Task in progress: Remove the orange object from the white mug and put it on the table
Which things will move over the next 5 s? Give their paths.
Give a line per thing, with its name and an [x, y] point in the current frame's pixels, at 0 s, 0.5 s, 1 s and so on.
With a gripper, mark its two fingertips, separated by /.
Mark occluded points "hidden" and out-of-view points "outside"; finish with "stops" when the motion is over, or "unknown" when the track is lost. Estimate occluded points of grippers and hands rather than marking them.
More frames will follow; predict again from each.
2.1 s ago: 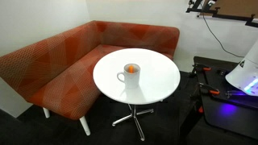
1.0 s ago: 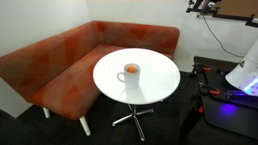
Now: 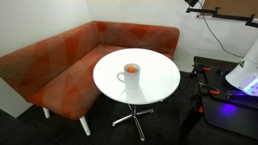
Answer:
gripper: [185, 1]/[190, 5] [176, 3]/[173, 5] [166, 7]/[157, 8] [164, 9]/[154, 10] [165, 11]/[153, 11] [165, 17]/[150, 15] [164, 19]/[149, 18] [166, 16]/[151, 18] [170, 5]/[153, 10] [167, 6]/[149, 10] [158, 17]/[140, 18]

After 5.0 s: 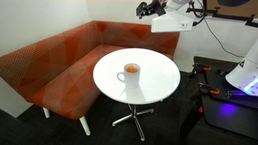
gripper: [158, 17]/[140, 18] [149, 29]/[132, 29] [144, 40]/[127, 42] [144, 40]/[127, 42] [145, 46]/[128, 47] [144, 52]/[126, 51] [141, 59]/[125, 58] [135, 63]/[124, 63] [133, 65]/[126, 64] [137, 66]/[126, 66] [134, 65]/[126, 64]

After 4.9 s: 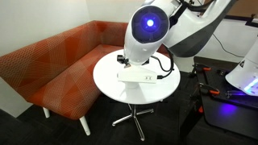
gripper: [135, 65]/[127, 64] [133, 65]/[125, 65] [135, 67]/[126, 67] [135, 67]/[127, 67] [135, 67]/[127, 67] [135, 69]/[127, 69] [134, 69]/[127, 69] [133, 69]/[127, 70] [132, 69]/[127, 70] stops

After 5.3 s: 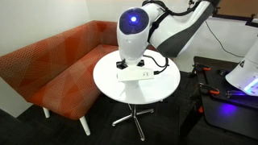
orange marker: hidden hidden hidden [133, 61] [141, 52] [146, 49] [148, 47] [145, 46] [141, 50] [137, 61] [136, 69]
gripper: [131, 70]/[128, 71] [132, 68]/[129, 68] [133, 61]/[129, 61] [135, 51]/[131, 51] [144, 44]/[140, 44] [152, 41]/[149, 40] [152, 42]/[149, 41] [148, 41]/[145, 40] [143, 46]/[141, 45] [142, 52]/[138, 51] [144, 55]/[134, 50]

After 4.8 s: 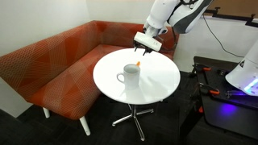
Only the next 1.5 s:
gripper: [143, 54]/[135, 51] [144, 55]/[132, 50] [145, 51]/[133, 46] [148, 48]/[135, 42]

